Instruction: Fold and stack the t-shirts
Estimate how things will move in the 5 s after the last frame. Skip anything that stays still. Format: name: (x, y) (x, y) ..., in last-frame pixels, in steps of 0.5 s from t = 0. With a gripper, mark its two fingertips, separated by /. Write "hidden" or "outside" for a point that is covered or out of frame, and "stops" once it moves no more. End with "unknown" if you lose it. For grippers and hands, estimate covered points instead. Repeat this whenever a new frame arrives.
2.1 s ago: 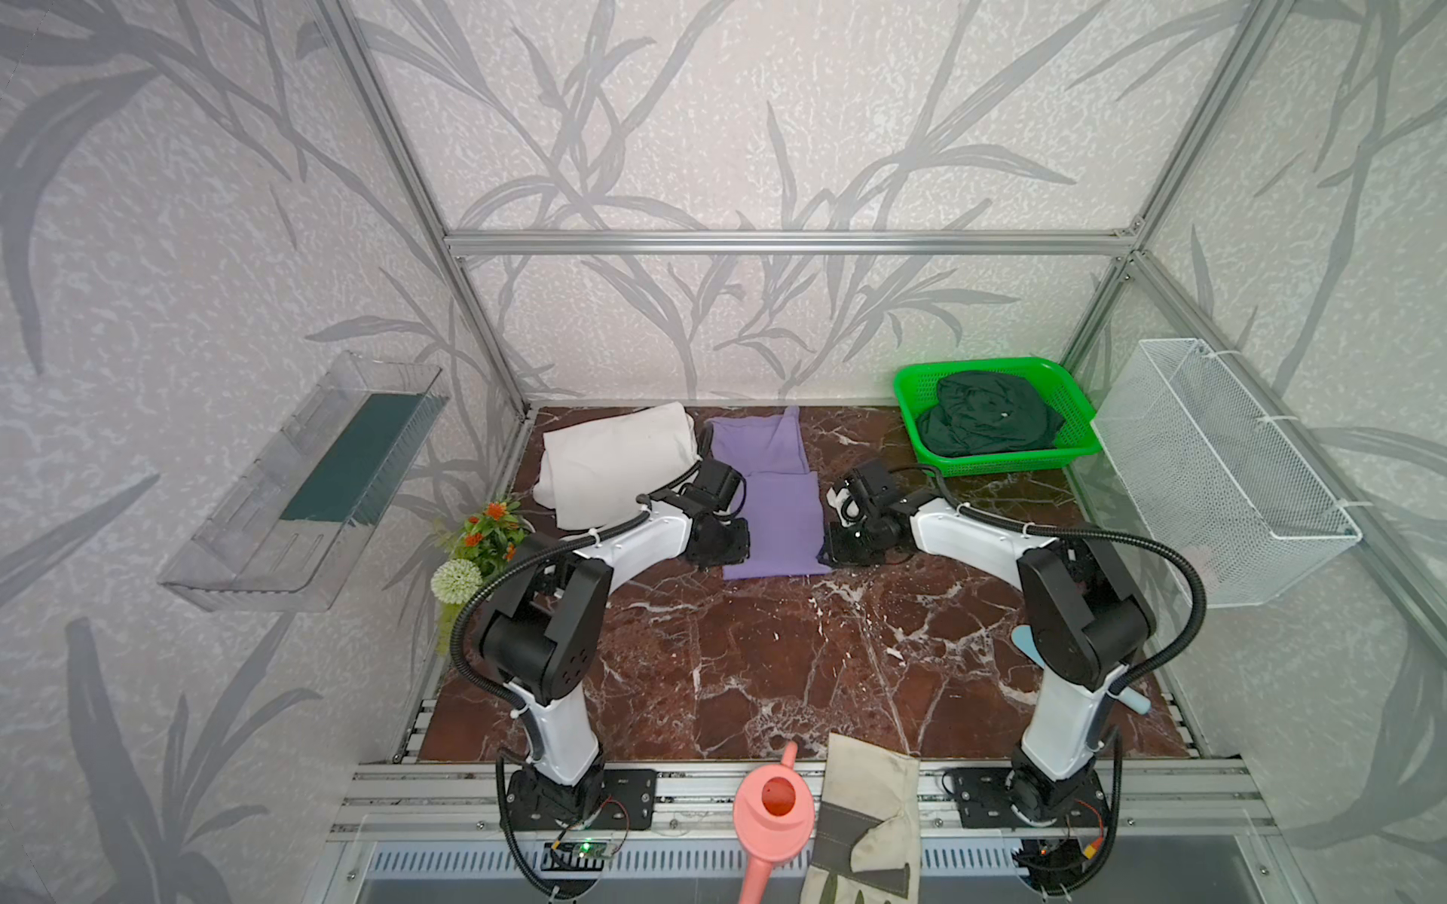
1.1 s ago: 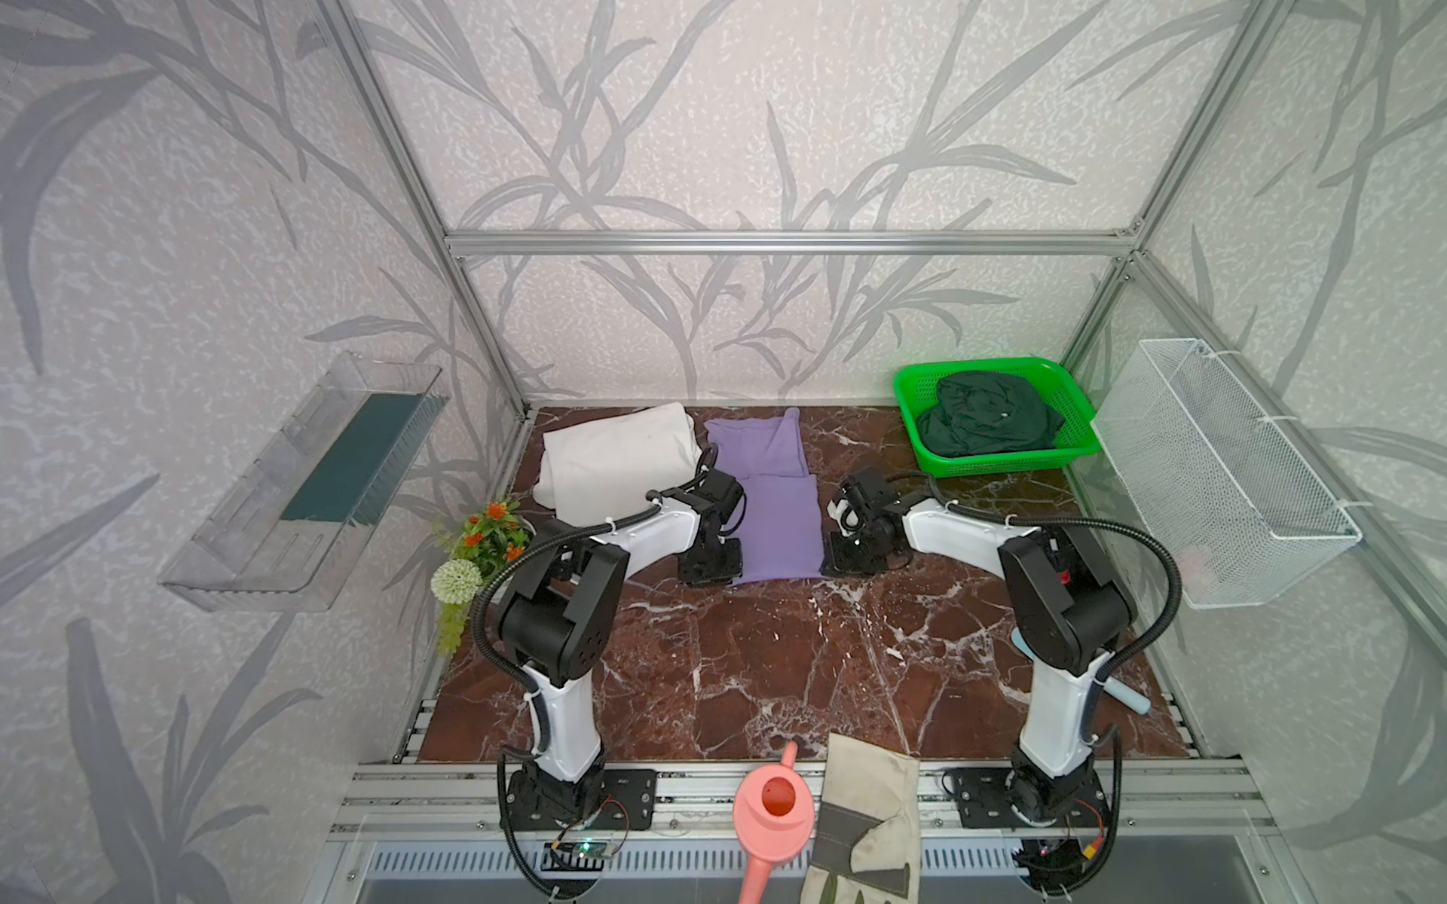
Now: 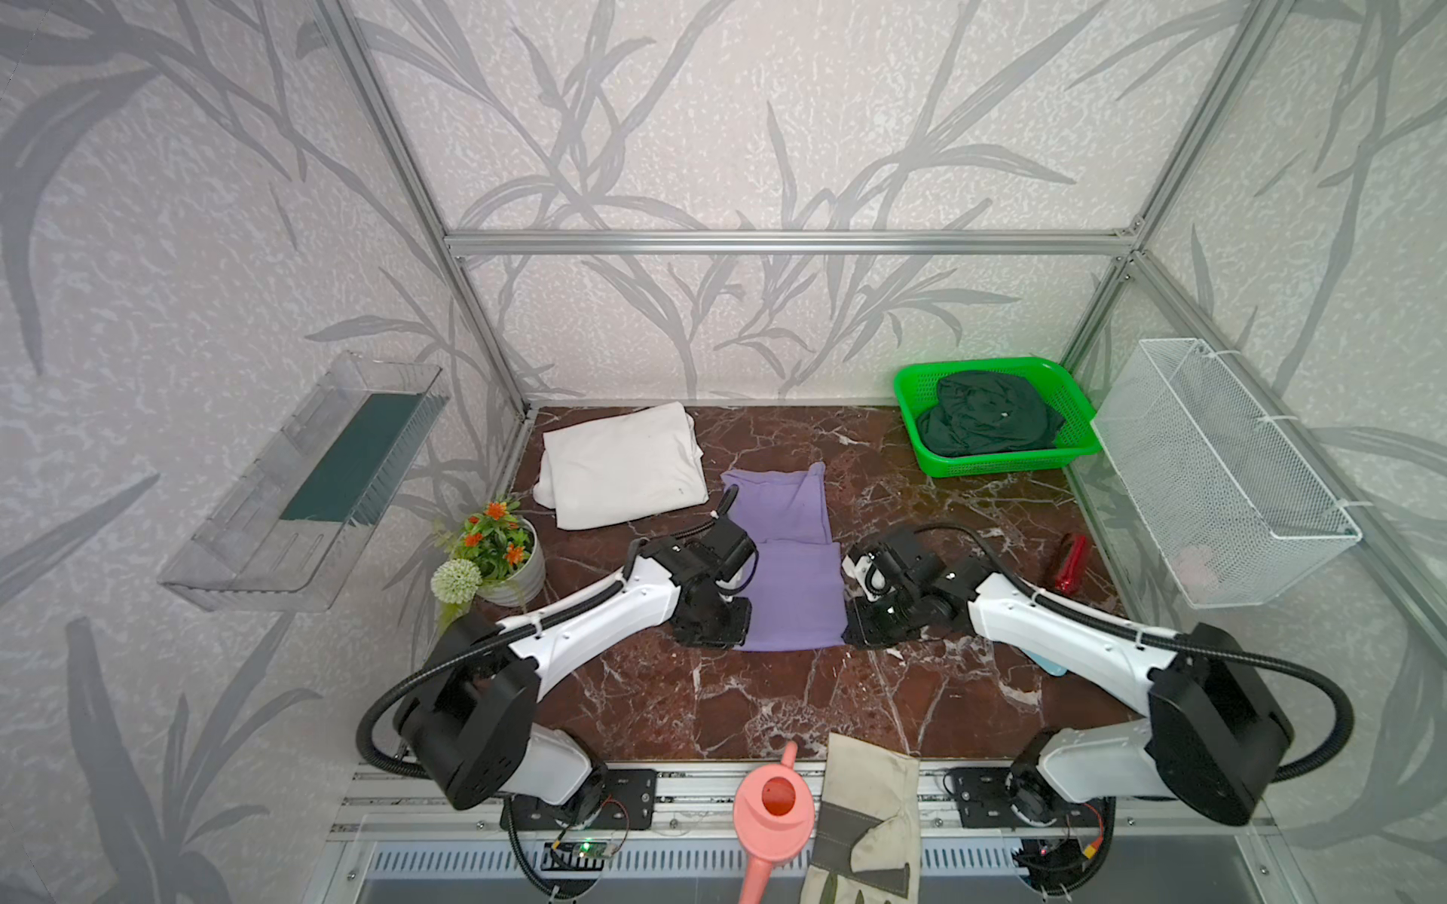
purple t-shirt: (785, 560) (783, 555) (779, 552) (774, 545) (775, 517) (775, 513) (778, 516) (788, 524) stops
robot's left gripper: (733, 643)/(733, 643) (724, 623)/(724, 623) (717, 566)/(717, 566) (719, 507)/(719, 507) (736, 454)/(736, 454) (729, 467)/(745, 463) (746, 469)/(756, 466) (740, 494)/(750, 491) (763, 538)/(773, 536) (751, 554)/(760, 552) (760, 560)/(772, 559)
robot's right gripper: (846, 639)/(848, 639) (852, 603)/(854, 602) (846, 557)/(848, 557) (836, 518)/(837, 518) (832, 475)/(834, 476) (820, 488)/(839, 492) (804, 482)/(816, 486) (833, 495)/(845, 497) (815, 552)/(827, 555) (823, 559)/(834, 561) (806, 536)/(819, 537)

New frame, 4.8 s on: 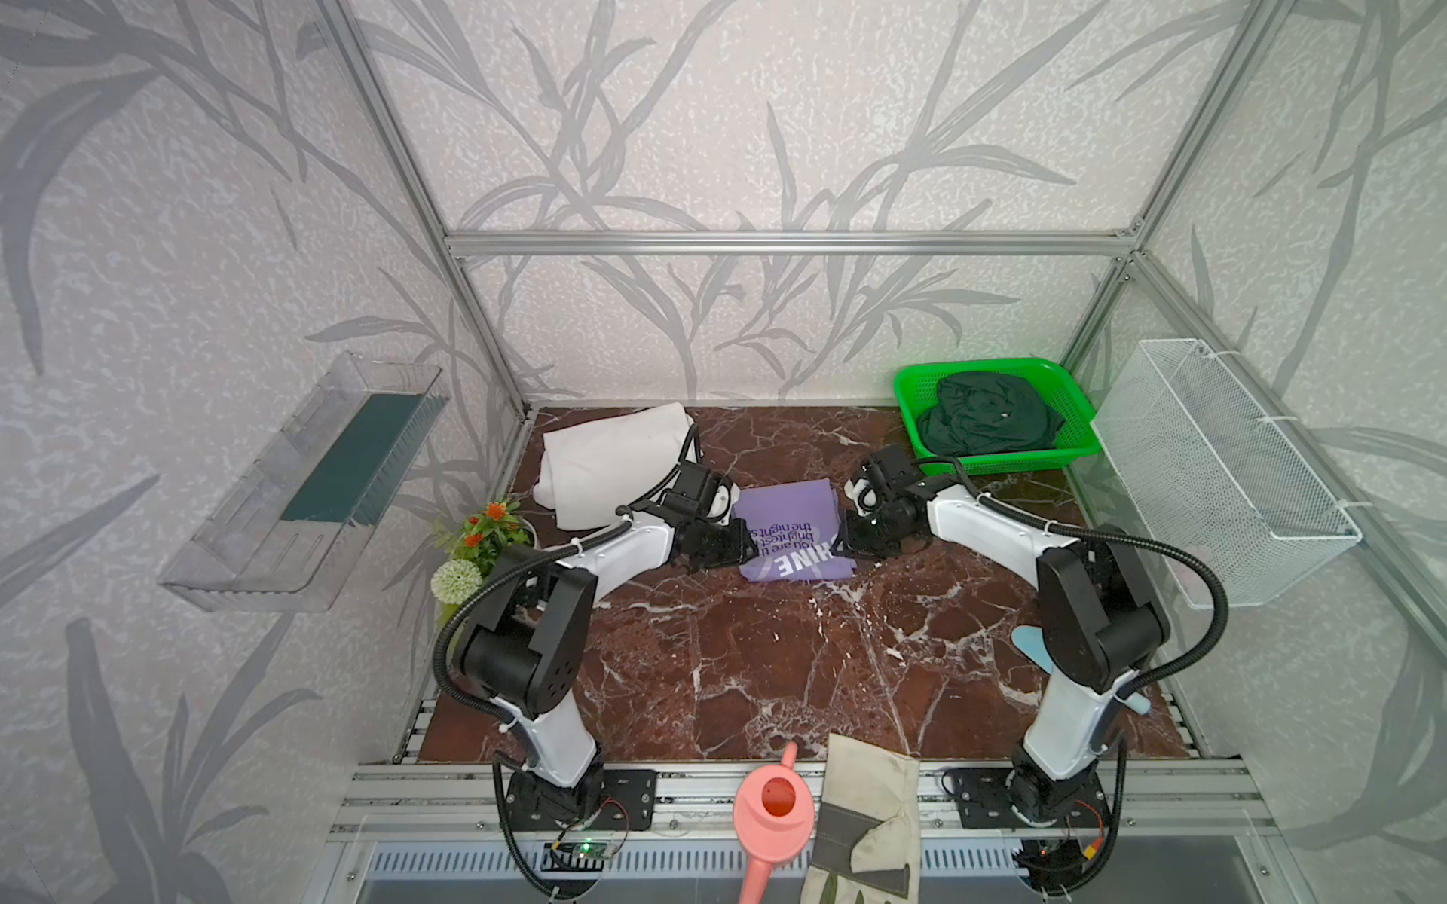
purple t-shirt: (794, 531) (798, 534) (798, 538) (800, 538) (800, 538) (800, 537) (796, 534) (768, 506) (727, 472) (680, 456) (656, 448)
robot's left gripper: (748, 553)/(760, 551) (761, 578)/(770, 577) (755, 578)/(766, 577) (741, 515)/(760, 511) (738, 537)/(758, 530) (753, 534)/(762, 529) (758, 520)/(758, 520) (739, 475)/(739, 475) (707, 436)/(707, 436) (664, 408)/(664, 408) (631, 406)/(631, 406)
robot's right gripper: (830, 552)/(843, 555) (776, 550)/(788, 552) (783, 562)/(795, 565) (796, 521)/(809, 524) (824, 506)/(836, 511) (824, 508)/(836, 512) (832, 513)/(858, 520) (823, 536)/(864, 536) (816, 555)/(856, 555) (813, 560)/(853, 562) (808, 560)/(847, 564)

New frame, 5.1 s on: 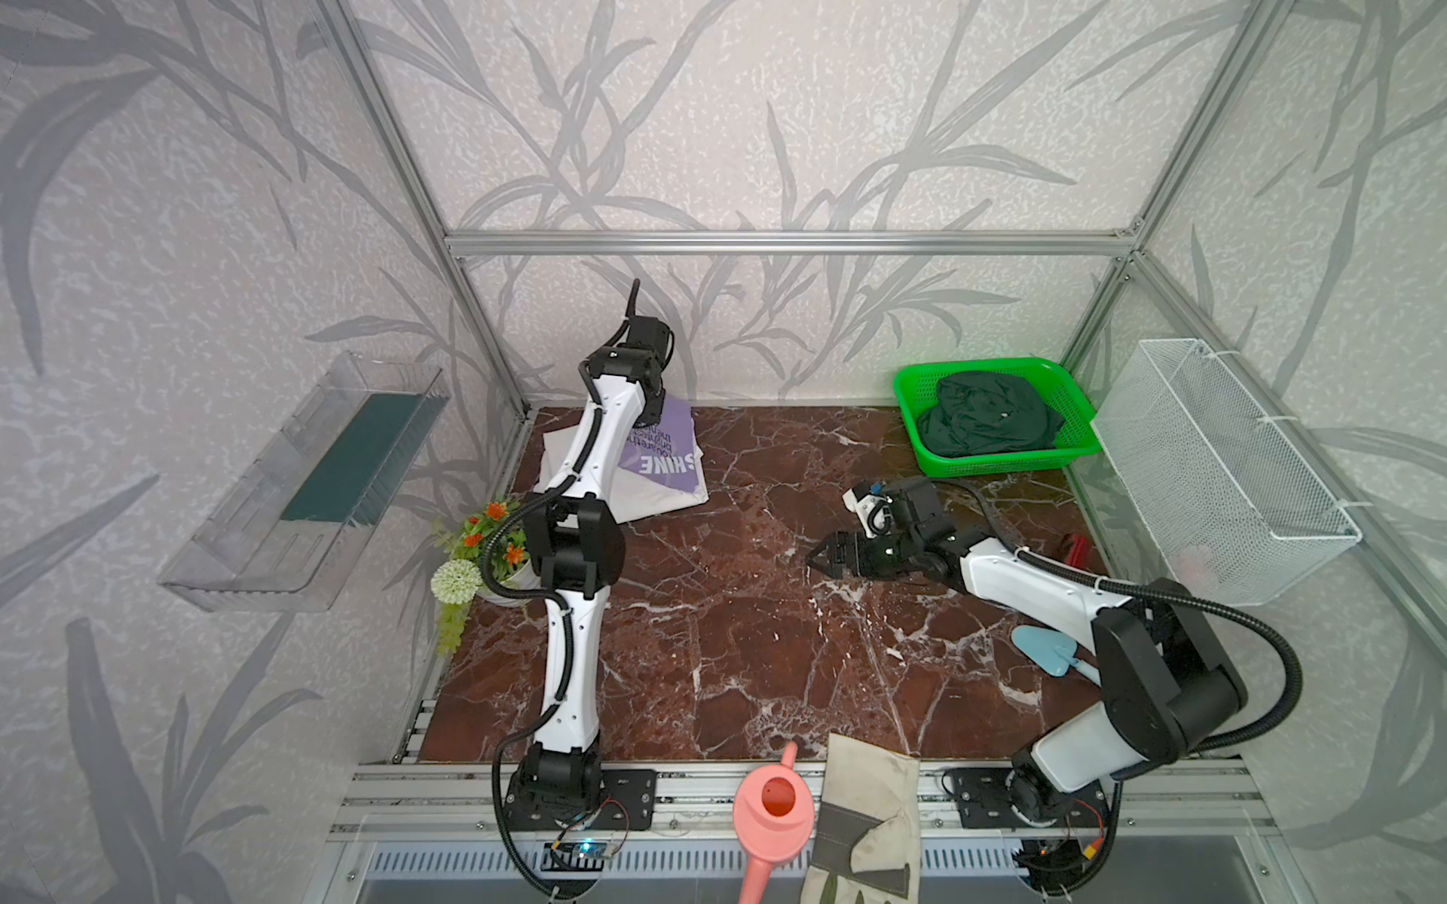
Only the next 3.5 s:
purple t-shirt: (653, 447) (642, 449) (633, 453) (625, 457) stops
robot's left gripper: (625, 407)/(625, 407) (599, 431)/(599, 431) (586, 439)/(586, 439) (563, 433)/(589, 433) (594, 441)/(641, 427) (586, 557)/(643, 548) (569, 545)/(624, 534) (564, 537)/(617, 526)
robot's right gripper: (807, 561)/(846, 564) (804, 560)/(842, 564) (793, 557)/(831, 562) (789, 553)/(827, 557) (808, 546)/(848, 549) (906, 548)/(956, 555) (960, 558)/(1019, 565) (933, 542)/(987, 540)

